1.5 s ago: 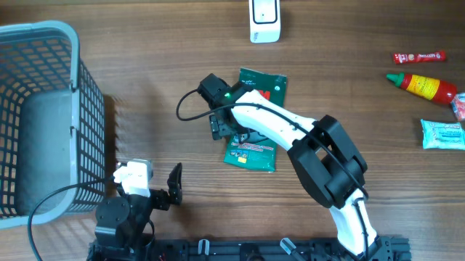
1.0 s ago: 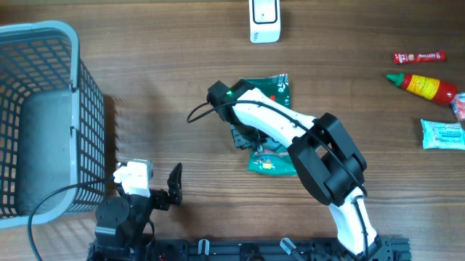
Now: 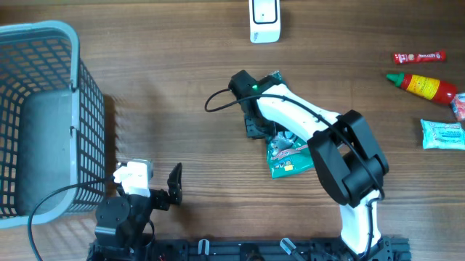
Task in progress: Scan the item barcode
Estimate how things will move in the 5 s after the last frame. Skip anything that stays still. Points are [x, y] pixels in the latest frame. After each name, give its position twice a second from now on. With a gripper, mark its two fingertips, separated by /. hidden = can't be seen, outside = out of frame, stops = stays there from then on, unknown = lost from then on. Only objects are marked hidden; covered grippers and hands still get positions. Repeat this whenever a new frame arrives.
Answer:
green flat pouch: [280, 126] [265, 131] [251, 136] [236, 141] [239, 139] [237, 148] [262, 134] [266, 143] [253, 153] [250, 155] [247, 158]
robot's right gripper: [267, 135]/[268, 135] [222, 131]/[222, 131] [234, 137]/[235, 137] [237, 138]/[252, 140] [232, 134]/[252, 137] [235, 154]/[235, 154] [270, 126]/[270, 126] [273, 141]/[273, 141] [260, 143]/[265, 142] [246, 153]/[275, 142] [255, 160]/[256, 159]

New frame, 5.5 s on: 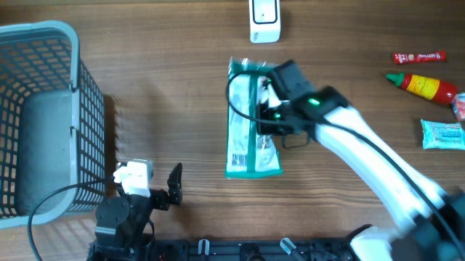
green flat pouch: [254, 119] [294, 107] [298, 77] [302, 47] [298, 9] [287, 7] [282, 6] [338, 17] [432, 38] [450, 42] [450, 42]
robot's right gripper: [260, 124]/[260, 124] [295, 122]/[296, 122] [314, 111]/[315, 111] [301, 70]/[302, 70] outside outside outside outside outside outside outside

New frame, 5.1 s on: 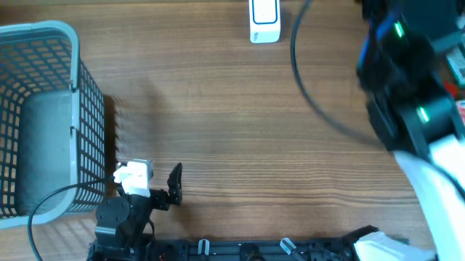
robot's left gripper: [143, 159]/[180, 165] [143, 159]/[180, 165] [143, 159]/[180, 165] [143, 159]/[180, 165] [143, 159]/[180, 165] [140, 147]/[178, 154] [133, 137]/[172, 142] stops
robot's right gripper: outside [432, 97]/outside [368, 91]/[430, 84] [355, 127]/[400, 126] [345, 133]/[385, 132] stops

